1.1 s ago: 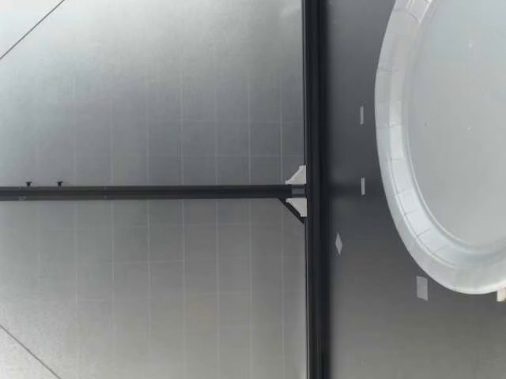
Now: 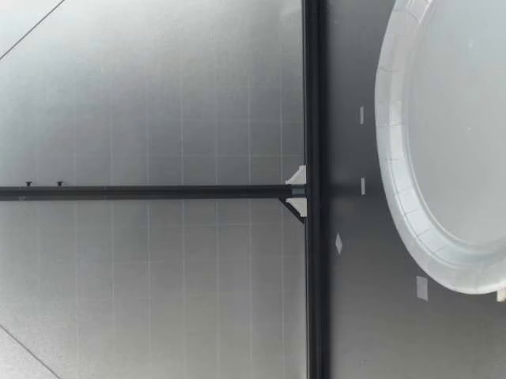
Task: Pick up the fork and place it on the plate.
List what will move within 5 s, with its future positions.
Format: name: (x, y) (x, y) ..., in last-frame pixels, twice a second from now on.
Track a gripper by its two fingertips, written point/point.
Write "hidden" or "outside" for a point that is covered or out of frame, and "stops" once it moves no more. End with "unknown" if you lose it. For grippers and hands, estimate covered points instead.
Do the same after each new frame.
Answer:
silver fork: hidden hidden hidden hidden hidden hidden (189, 32) (191, 94) (181, 113) (182, 155) (176, 191)
right gripper: outside outside outside outside outside outside outside (184, 107)/(199, 102) (153, 142)/(177, 136) (162, 190)/(190, 188) (162, 225)/(190, 223)
left gripper: outside outside outside outside outside outside outside (81, 316)/(96, 321) (174, 328)/(195, 340) (155, 315)/(217, 353) (123, 290)/(206, 327)

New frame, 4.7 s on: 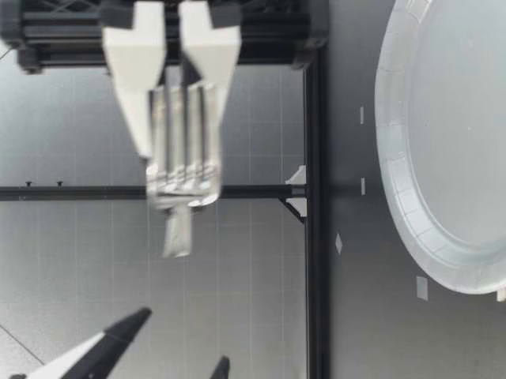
silver fork: (183, 172) (172, 204) (152, 232) (125, 240) (122, 248) (128, 256) (131, 252) (147, 241) (213, 228) (314, 212) (387, 196)
right gripper: (166, 210)/(195, 208) (159, 234)/(187, 233) (144, 256)/(173, 256) (120, 264)/(150, 265) (114, 270)/(144, 271) (120, 276)/(150, 278) (105, 277)/(169, 280) (89, 234)/(198, 239) (103, 115)/(191, 117) (133, 34)/(197, 36) (177, 42)/(237, 44)
left gripper: (147, 310)/(225, 358) (108, 277)/(192, 307) (81, 253)/(173, 271) (94, 265)/(186, 279) (101, 269)/(182, 276) (113, 267)/(165, 270) (122, 267)/(154, 270) (160, 271)/(190, 276) (261, 294)/(285, 304) (356, 318)/(376, 332) (409, 318)/(427, 332)

